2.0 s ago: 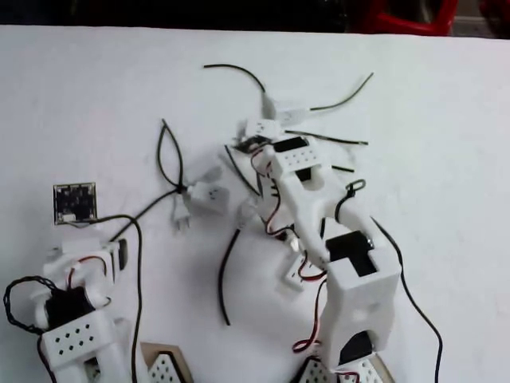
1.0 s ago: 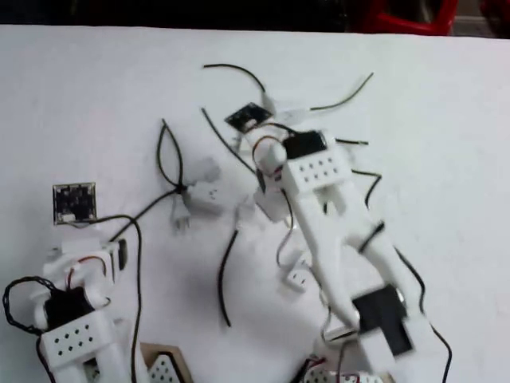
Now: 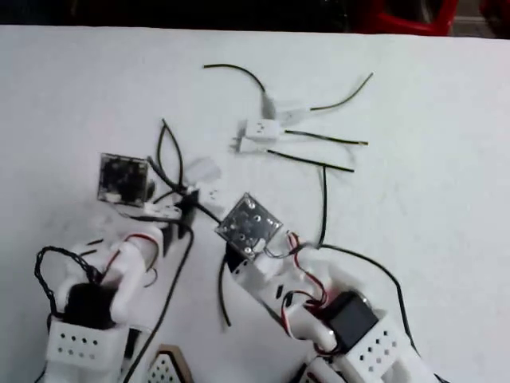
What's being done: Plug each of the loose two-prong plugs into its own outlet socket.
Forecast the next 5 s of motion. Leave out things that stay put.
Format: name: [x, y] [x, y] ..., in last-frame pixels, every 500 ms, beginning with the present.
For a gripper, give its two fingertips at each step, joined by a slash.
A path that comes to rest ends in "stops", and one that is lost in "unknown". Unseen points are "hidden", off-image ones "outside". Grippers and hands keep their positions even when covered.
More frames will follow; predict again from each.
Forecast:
white two-prong plug: [237, 238] [244, 232] [286, 204] [350, 172] [389, 168] [389, 168] [389, 168] [379, 169] [364, 170] stops
white outlet socket: [304, 270] [304, 270] [304, 270] [304, 270] [304, 270] [300, 264] [270, 224] [259, 218] stops
left gripper: [197, 191]/[151, 184] [223, 226]/[191, 197] [230, 221]/[195, 198] [258, 249]/[236, 220] [307, 282]/[293, 252] [300, 276]/[288, 256] [278, 236]/[262, 213] [258, 212]/[238, 191] [235, 206]/[216, 189] [228, 230]/[211, 209] [234, 225]/[213, 206]
right gripper: [228, 246]/[242, 234] [235, 237]/[250, 227] [279, 201]/[295, 196] [343, 163]/[358, 164] [380, 155]/[393, 158] [380, 155]/[393, 158] [380, 155]/[393, 158] [370, 156]/[383, 159] [355, 157]/[368, 160] stops

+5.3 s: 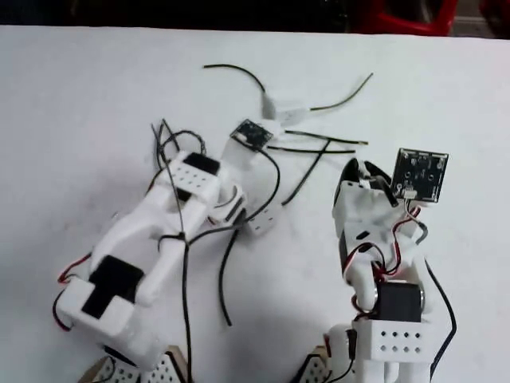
white two-prong plug: [364, 170] [364, 170] [364, 170] [347, 173] [330, 177] [304, 185] [262, 200] [253, 212] stops
left gripper: [240, 221]/[214, 203] [224, 235]/[206, 214] [237, 263]/[221, 236] [210, 245]/[192, 227] [183, 228]/[164, 218] [160, 221]/[143, 217] [144, 229]/[134, 228] stops
right gripper: [355, 159]/[367, 161] [355, 159]/[367, 161] [355, 159]/[367, 161] [337, 164]/[351, 164] [320, 169]/[335, 167] [292, 179]/[308, 176] [249, 198]/[266, 192] [240, 211]/[258, 204] stops

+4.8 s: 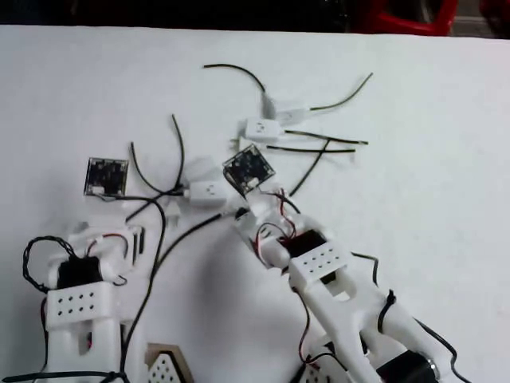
white two-prong plug: [253, 212] [253, 214] [256, 216] [259, 219] [264, 222] [266, 221] [268, 221] [269, 221] [261, 217] [250, 214] [247, 201]
white outlet socket: [263, 219] [264, 219] [270, 222] [271, 222] [276, 223] [275, 222] [274, 222] [272, 222] [270, 222] [269, 223] [265, 210]
white two-prong plug with thick cord: [237, 207] [237, 207] [237, 207] [237, 207] [237, 207] [237, 207] [237, 207] [237, 207] [237, 207] [237, 204] [233, 193]
right gripper: [241, 211]/[258, 203] [241, 214]/[258, 206] [247, 219]/[263, 210] [251, 223]/[267, 214] [260, 228]/[275, 217] [262, 227]/[276, 216] [264, 227]/[277, 215] [266, 228]/[276, 214] [259, 229]/[270, 213] [254, 237]/[264, 213] [260, 219]/[272, 204]

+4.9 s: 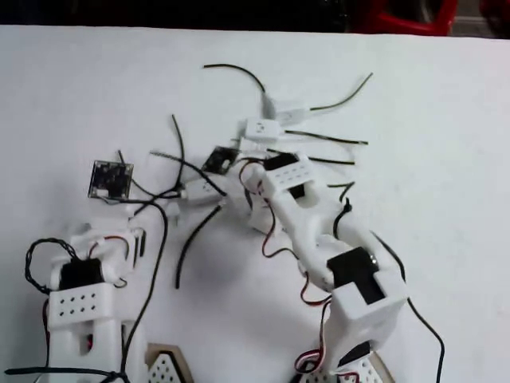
white two-prong plug: [241, 206] [269, 181] [296, 156] [321, 142] [346, 132] [371, 121] stops
white outlet socket: [260, 216] [287, 187] [315, 158] [334, 146] [350, 139] [367, 131] stops
white two-prong plug with thick cord: [233, 193] [233, 193] [233, 193] [233, 193] [233, 193] [233, 193] [233, 193] [233, 193] [242, 199] [264, 213] [286, 227]
right gripper: [253, 225]/[266, 210] [287, 196]/[296, 179] [320, 168]/[326, 149] [336, 157]/[345, 139] [348, 151]/[362, 135] [359, 145]/[379, 131] [305, 163]/[328, 151] [250, 181]/[277, 171] [229, 194]/[256, 186] [265, 198]/[281, 193] [302, 200]/[315, 195]

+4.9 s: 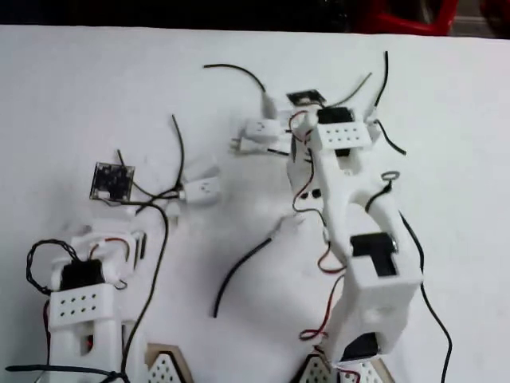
white two-prong plug with thick cord: [286, 227] [286, 227] [286, 227] [287, 227] [290, 227] [306, 213] [313, 218] [309, 227] stops
right gripper: [304, 196]/[317, 194] [296, 214]/[306, 202] [289, 232]/[296, 210] [286, 242]/[291, 216] [288, 237]/[295, 218] [303, 220]/[314, 207] [311, 228]/[326, 211] [307, 239]/[322, 220] [303, 238]/[316, 221] [302, 233]/[315, 220] [301, 233]/[315, 221]

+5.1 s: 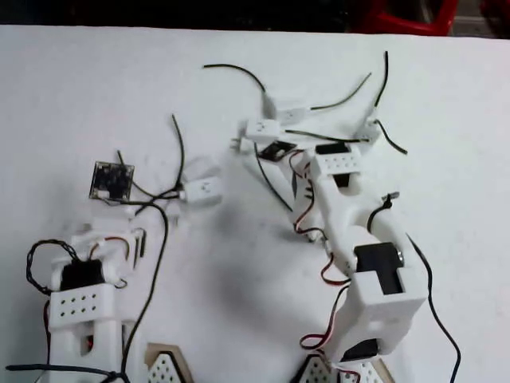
white two-prong plug with thick cord: [306, 225] [311, 210] [290, 198] [246, 203] [241, 209] [265, 198] [278, 193] [290, 188] [295, 186] [299, 183] [304, 181]
white outlet socket: [202, 191] [202, 191] [202, 191] [202, 191] [202, 191] [202, 191] [202, 191] [202, 191] [202, 195] [196, 206] [190, 217]
greyish-white outlet socket: [202, 171] [202, 171] [202, 171] [202, 171] [202, 171] [202, 171] [202, 171] [202, 171] [199, 172] [188, 171] [178, 170]
left gripper: [143, 234]/[135, 234] [143, 234]/[135, 234] [154, 212]/[144, 212] [189, 189]/[172, 177] [216, 199]/[186, 173] [211, 188]/[168, 171] [210, 182]/[175, 164] [209, 175]/[182, 157] [202, 175]/[183, 159] [195, 174]/[177, 158] [189, 172]/[171, 158]
right gripper: [301, 233]/[315, 221] [305, 216]/[319, 205] [283, 205]/[298, 194] [238, 210]/[253, 199] [234, 216]/[248, 204] [254, 202]/[269, 192] [267, 195]/[283, 187] [281, 187]/[297, 182] [287, 184]/[303, 179] [291, 182]/[307, 177] [295, 180]/[311, 175]

